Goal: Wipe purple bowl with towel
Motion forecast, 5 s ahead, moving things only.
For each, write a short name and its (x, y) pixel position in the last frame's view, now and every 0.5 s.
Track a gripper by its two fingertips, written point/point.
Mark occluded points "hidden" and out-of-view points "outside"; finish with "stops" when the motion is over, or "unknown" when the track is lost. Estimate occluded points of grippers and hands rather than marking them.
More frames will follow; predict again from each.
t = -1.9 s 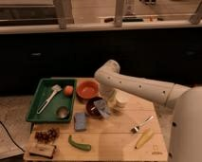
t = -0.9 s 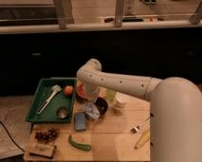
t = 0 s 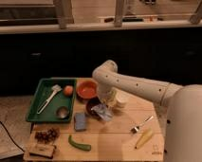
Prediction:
blue-grey towel: (102, 112) (99, 105) (94, 110) (99, 113) (98, 110) (97, 107) (98, 109) stops
robot's right gripper: (105, 106)/(104, 105) (101, 99)/(100, 98) (96, 102)/(94, 102) (101, 106)/(99, 106) (105, 101)/(103, 101) (99, 101)/(98, 101) stops

